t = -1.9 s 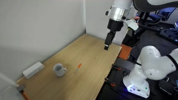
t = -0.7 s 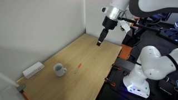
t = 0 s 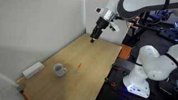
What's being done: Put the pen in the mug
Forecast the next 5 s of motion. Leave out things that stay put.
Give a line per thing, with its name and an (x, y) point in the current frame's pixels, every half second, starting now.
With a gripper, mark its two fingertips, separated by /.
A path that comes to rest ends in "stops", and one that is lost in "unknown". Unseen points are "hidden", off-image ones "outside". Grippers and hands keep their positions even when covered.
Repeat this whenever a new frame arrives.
gripper: (90, 37)/(91, 42) (87, 41)/(90, 46) (85, 41)/(89, 46) (80, 44)/(87, 49) (80, 50)/(90, 54) (79, 51)/(89, 54) (77, 52)/(87, 56) (75, 53)/(84, 58) (74, 54)/(82, 59) (73, 53)/(79, 59) (75, 54)/(80, 59)

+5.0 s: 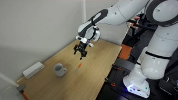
gripper: (75, 54)/(80, 59) (77, 57)/(82, 61) (77, 58)/(82, 62) (76, 60)/(82, 64) (77, 62)/(82, 65) (76, 64)/(82, 67) (76, 66)/(82, 69) (77, 68)/(80, 70) (78, 68)/(79, 69) (78, 68)/(78, 68) (76, 67)/(79, 69)

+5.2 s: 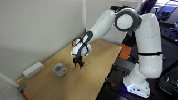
orange and grey pen: (76, 68) (76, 68) (76, 68) (76, 68) (76, 67) (73, 66) (72, 63) (71, 62) (70, 61) (68, 61) (65, 62)
gripper: (76, 66)/(80, 69) (75, 66)/(79, 68) (75, 66)/(78, 68) (76, 67)/(77, 68) (76, 67)/(76, 67) (73, 65)/(74, 66) (72, 63)/(73, 64) (70, 62)/(71, 62) (70, 61)/(71, 61) (68, 61)/(69, 62) (66, 61)/(67, 62)

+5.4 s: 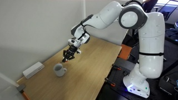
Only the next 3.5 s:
orange and grey pen: (63, 62) (61, 63) (59, 65) (57, 66) (57, 68) (58, 70) stops
gripper: (63, 62)/(64, 62) (61, 66)/(62, 67) (58, 66)/(59, 66) (56, 66)/(57, 66) (54, 68)/(56, 69) (52, 66)/(59, 69) (53, 62)/(60, 67) (55, 60)/(63, 64)

